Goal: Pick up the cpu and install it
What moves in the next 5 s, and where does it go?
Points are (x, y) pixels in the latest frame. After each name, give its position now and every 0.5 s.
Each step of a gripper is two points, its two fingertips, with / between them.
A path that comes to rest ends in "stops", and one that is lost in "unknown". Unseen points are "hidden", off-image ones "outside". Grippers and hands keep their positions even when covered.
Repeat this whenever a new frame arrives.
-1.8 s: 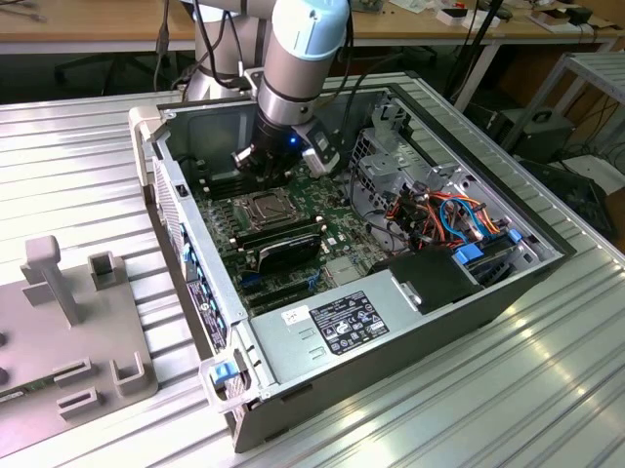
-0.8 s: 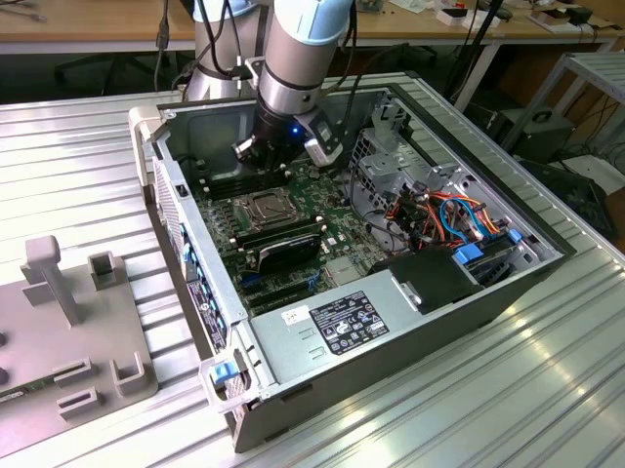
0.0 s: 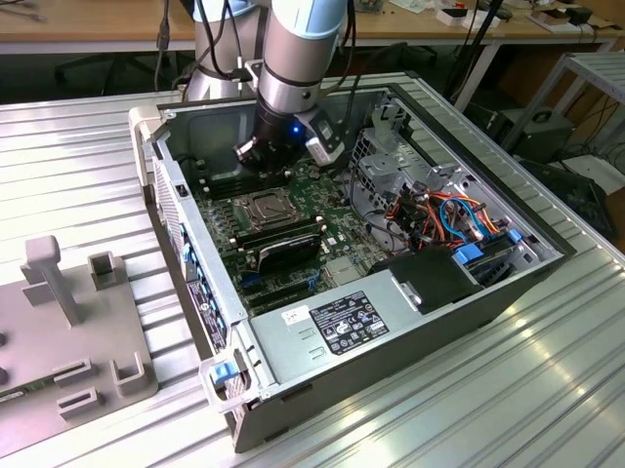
gripper: (268, 182)/(268, 182) (271, 187)/(270, 187) (272, 190)/(272, 190) (275, 196)/(275, 196) stops

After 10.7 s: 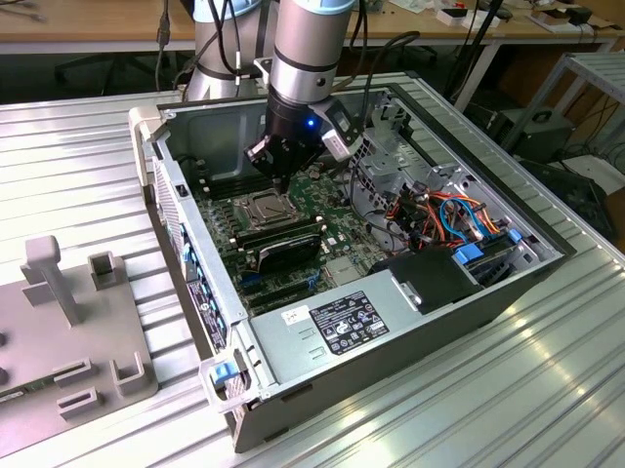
gripper: (282, 189)/(281, 189) (282, 189)/(281, 189) (282, 190)/(282, 190) (283, 192)/(283, 192) (284, 193)/(284, 194) (286, 196)/(286, 196) (288, 199)/(288, 200) (290, 202)/(290, 202) stops

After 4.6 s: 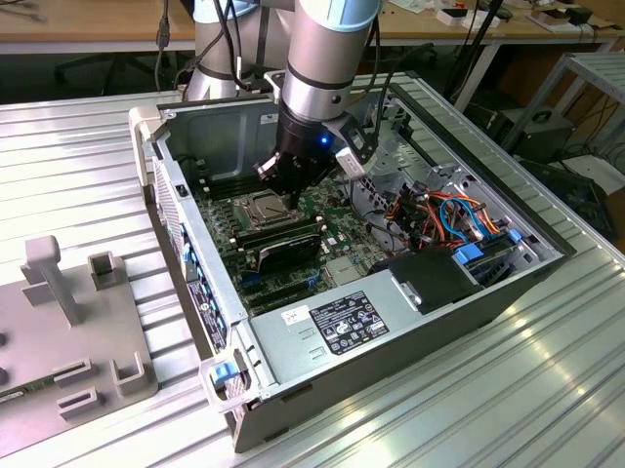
gripper: (291, 204)/(291, 204) (289, 206)/(289, 206) (289, 206)/(289, 206) (288, 206)/(287, 207) (287, 207)/(287, 207) (285, 207)/(285, 207) (284, 207)/(284, 207) (284, 207)/(283, 208) (280, 208)/(280, 208) stops

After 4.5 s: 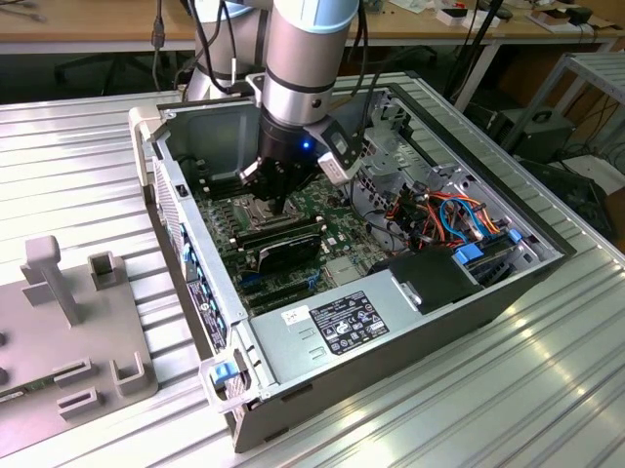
gripper: (277, 209)/(277, 209) (276, 209)/(275, 210) (275, 210)/(275, 210) (273, 210)/(272, 210) (272, 210)/(271, 210) (271, 210)/(271, 211) (270, 211)/(270, 211) (270, 211)/(270, 211) (269, 212)/(268, 212) (266, 216)/(265, 216) (265, 217)/(264, 217)

